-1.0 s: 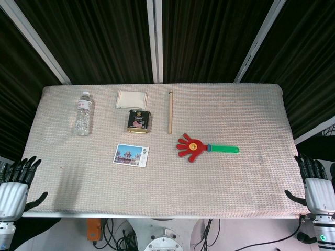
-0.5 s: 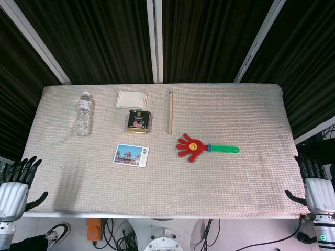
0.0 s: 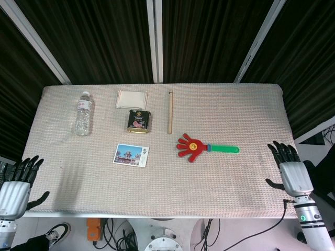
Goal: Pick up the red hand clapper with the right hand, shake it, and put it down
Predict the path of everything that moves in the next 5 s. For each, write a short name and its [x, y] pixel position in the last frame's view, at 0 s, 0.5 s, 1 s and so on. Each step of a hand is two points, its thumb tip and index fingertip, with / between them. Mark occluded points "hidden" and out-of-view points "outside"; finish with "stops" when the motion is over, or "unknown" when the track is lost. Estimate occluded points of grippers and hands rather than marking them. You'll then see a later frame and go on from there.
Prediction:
red hand clapper with green handle: [204, 148] [204, 148] [204, 148] [204, 148] [204, 148] [204, 148] [203, 145] [204, 142] [200, 136] [214, 120] [207, 136]
left robot hand: [49, 192]/[43, 159] [51, 192]/[47, 159] [48, 192]/[43, 159] [46, 193]/[40, 160] [44, 193]/[37, 161] [42, 193]/[35, 161] [42, 193]/[35, 161] [44, 193]/[37, 161] stops
right robot hand: [266, 179]/[268, 144] [234, 161]/[231, 131] [209, 156]/[205, 133] [207, 154]/[205, 137] [206, 152]/[204, 139] [204, 151]/[203, 141] [203, 148]/[203, 140] [204, 145]/[203, 138] [203, 141]/[203, 132] [219, 133]/[219, 121] [213, 141]/[213, 131]

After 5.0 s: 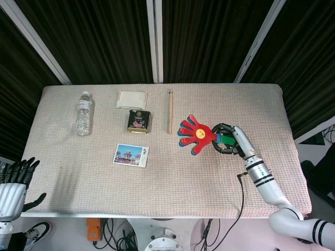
red hand clapper with green handle: [207, 136] [220, 140] [212, 126] [222, 114] [221, 140] [214, 136] [232, 117] [226, 128] [212, 144] [205, 146] [207, 155]
right robot hand: [213, 141]/[213, 131] [219, 143]/[218, 134] [220, 133]/[220, 122] [229, 128]/[229, 113] [221, 143]/[218, 134] [217, 140]/[215, 130] [227, 134]/[228, 123] [224, 138]/[223, 129] [214, 147]/[213, 139] [208, 152]/[208, 143] [207, 157]/[206, 149]

